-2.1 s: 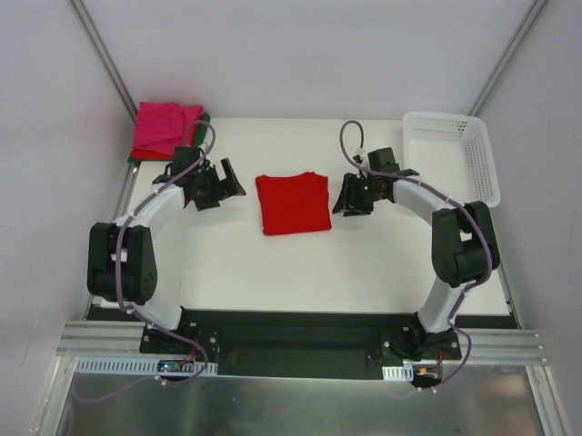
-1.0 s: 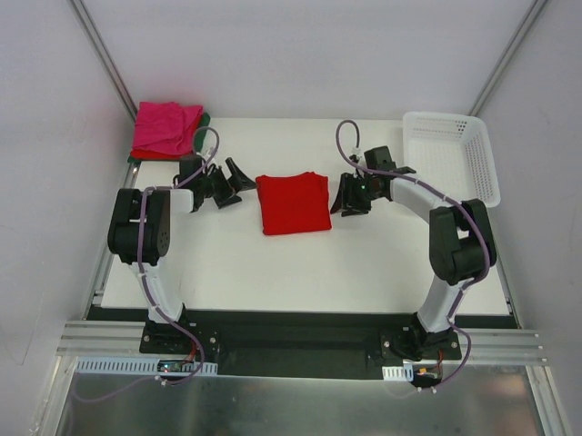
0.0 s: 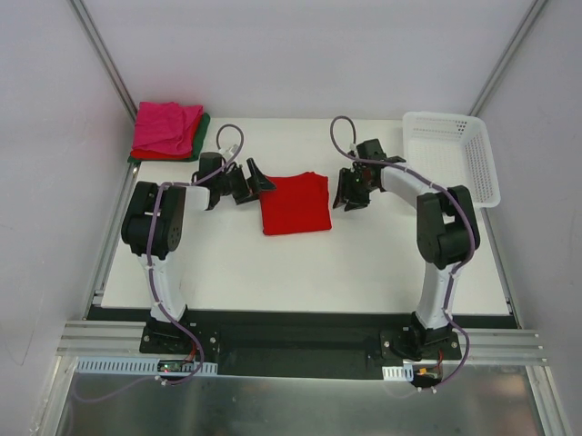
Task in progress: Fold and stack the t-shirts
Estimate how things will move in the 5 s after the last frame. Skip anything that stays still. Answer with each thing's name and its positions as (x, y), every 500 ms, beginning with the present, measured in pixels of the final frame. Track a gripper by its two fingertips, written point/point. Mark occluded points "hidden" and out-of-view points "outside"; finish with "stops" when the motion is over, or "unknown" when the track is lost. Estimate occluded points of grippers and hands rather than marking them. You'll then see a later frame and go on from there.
folded red t-shirt: (294, 203) (294, 203) (294, 203) (299, 205) (304, 208) (305, 209) (304, 214) stops
robot's left gripper: (259, 198)/(275, 189) (259, 199)/(276, 190) (257, 203)/(274, 196) (267, 205)/(284, 199) (277, 208)/(293, 203) (281, 211)/(297, 204) (275, 222)/(288, 212) (262, 228)/(277, 216) (263, 230)/(273, 214) (272, 231)/(283, 215) (288, 227)/(301, 212)
robot's right gripper: (335, 207)/(345, 209) (347, 204)/(347, 204) (340, 205)/(340, 205) (337, 205)/(337, 205) (328, 208)/(328, 208) (327, 208)/(327, 208) (325, 210)/(325, 210) stops

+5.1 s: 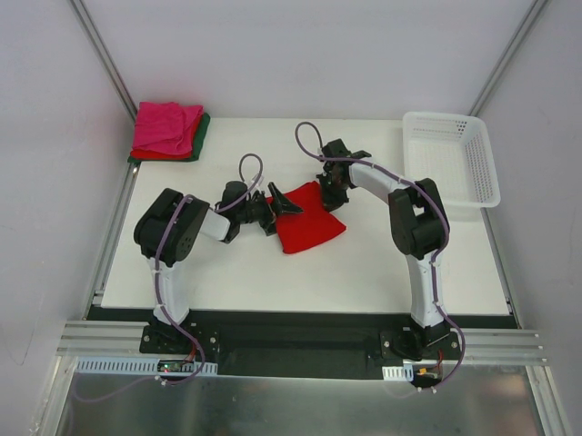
folded red t-shirt: (306, 217) (308, 218) (309, 220) (303, 207) (287, 169) (246, 126) (197, 97) (175, 96) (156, 97) (156, 114) (158, 118)
robot's left gripper: (289, 227)/(301, 212) (301, 225)/(311, 213) (306, 225)/(308, 223) (299, 222)/(302, 219) (286, 170)/(289, 168) (249, 127)/(251, 125) (191, 88)/(192, 85) (165, 76)/(165, 73) (156, 101)/(156, 98) (156, 118)/(155, 107) (155, 124)/(154, 102)
robot's right gripper: (324, 213)/(324, 213) (324, 214)/(324, 214) (324, 215)/(326, 214) (342, 200)/(361, 200) (343, 209)/(361, 209) (341, 210)/(359, 211) (341, 213)/(359, 213) (342, 222)/(360, 222) stops

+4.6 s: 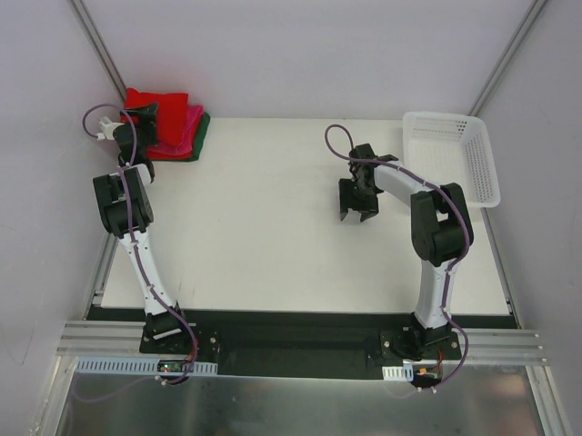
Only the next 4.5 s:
robot's left gripper: (156, 122)/(155, 103) (153, 120)/(152, 98) (154, 133)/(154, 110) (157, 143)/(157, 119) (164, 161)/(165, 137) (173, 148)/(181, 128) (165, 141)/(193, 131) (194, 176)/(224, 172) (198, 198)/(229, 193) (194, 210)/(225, 203)
robot's right gripper: (343, 219)/(361, 220) (342, 219)/(360, 220) (343, 216)/(361, 218) (343, 216)/(360, 217) (342, 215)/(360, 216) (340, 214)/(358, 216) (334, 213)/(352, 212) (347, 210)/(367, 208) (362, 212)/(383, 211) (364, 218)/(385, 216)

